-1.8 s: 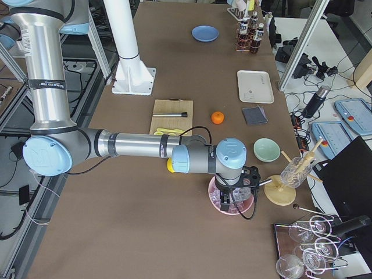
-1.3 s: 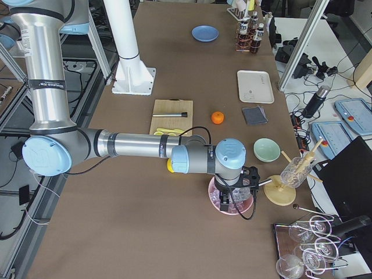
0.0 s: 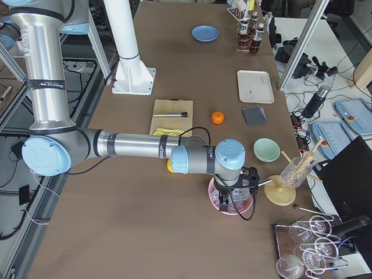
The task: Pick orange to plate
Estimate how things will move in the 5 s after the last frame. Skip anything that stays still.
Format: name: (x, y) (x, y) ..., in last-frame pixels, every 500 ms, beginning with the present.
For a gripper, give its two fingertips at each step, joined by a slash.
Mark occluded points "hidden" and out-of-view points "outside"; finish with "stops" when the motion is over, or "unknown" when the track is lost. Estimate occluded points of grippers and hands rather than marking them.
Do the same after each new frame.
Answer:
robot's left gripper: outside outside outside outside outside outside outside outside outside/(212, 0) (215, 5)/(213, 9) (212, 15)/(210, 19)
robot's right gripper: (223, 184)/(222, 206) (222, 185)/(222, 207) (222, 185)/(221, 207) (222, 185)/(221, 207) (222, 185)/(221, 207) (222, 185)/(222, 206) (222, 184)/(222, 206) (223, 182)/(223, 204) (227, 177)/(228, 198) (233, 158)/(232, 176) (233, 140)/(231, 157)

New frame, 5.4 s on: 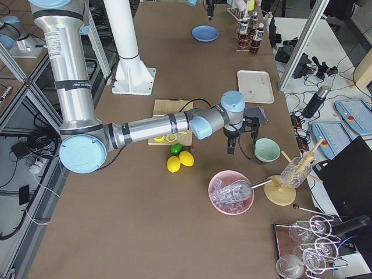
blue plate: (205, 33) (205, 33) (205, 33) (204, 33) (204, 33) (204, 33) (208, 30) (211, 40) (209, 55) (204, 72) (203, 78)
robot's left gripper: (210, 19)/(208, 22) (208, 23)/(206, 26) (206, 26)/(203, 29) (205, 27)/(202, 30) (203, 29)/(203, 30) (205, 28)/(205, 28) (209, 24)/(209, 24) (211, 30)/(211, 30) (208, 48)/(208, 49) (202, 66)/(202, 66) (200, 72)/(200, 72)
robot's right gripper: (233, 131)/(232, 147) (234, 126)/(233, 142) (234, 125)/(233, 141) (235, 126)/(233, 141) (235, 125)/(234, 141) (235, 125)/(234, 141) (236, 123)/(234, 139) (235, 116)/(234, 130) (232, 108)/(230, 122) (228, 105)/(225, 118) (225, 106)/(223, 118)

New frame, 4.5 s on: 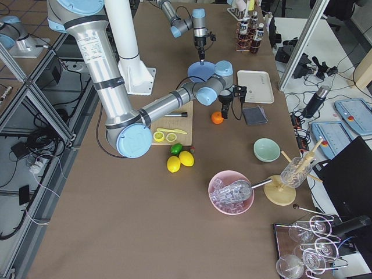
blue plate: (204, 72) (203, 78) (203, 84) stops
orange: (217, 117) (217, 117) (217, 117) (217, 117) (217, 117) (219, 115) (222, 110) (222, 104) (214, 95) (206, 87) (202, 81)
robot's left gripper: (202, 66)/(202, 66) (200, 72)/(200, 72) (202, 69)/(204, 71) (208, 61)/(210, 63) (209, 59)/(211, 61) (208, 59)/(211, 61) (208, 58)/(211, 60) (214, 50)/(215, 52) (217, 37)/(218, 39) (215, 30)/(215, 33) (215, 29)/(215, 31)
robot's right gripper: (228, 105)/(225, 118) (225, 106)/(223, 118) (223, 107)/(221, 119) (220, 108)/(218, 120) (218, 111)/(216, 122) (218, 112)/(217, 123) (222, 110)/(220, 118) (224, 98)/(222, 107) (214, 85)/(213, 93) (203, 80)/(203, 87) (202, 78)/(201, 85)

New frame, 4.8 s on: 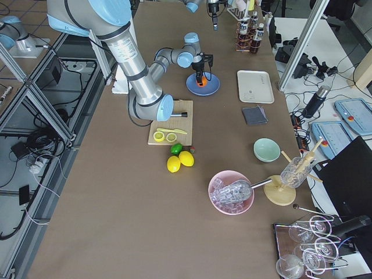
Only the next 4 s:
robot's left gripper: (215, 29)/(215, 31) (215, 29)/(215, 31) (215, 29)/(215, 31) (216, 24)/(215, 27) (216, 1)/(214, 4) outside outside outside outside
robot's right gripper: (202, 78)/(201, 85) (202, 78)/(201, 86) (205, 70)/(204, 79) (209, 63)/(208, 73) (216, 80)/(216, 91) (218, 114)/(221, 128) (203, 163)/(206, 183) (186, 183)/(185, 206) (188, 185)/(185, 208)

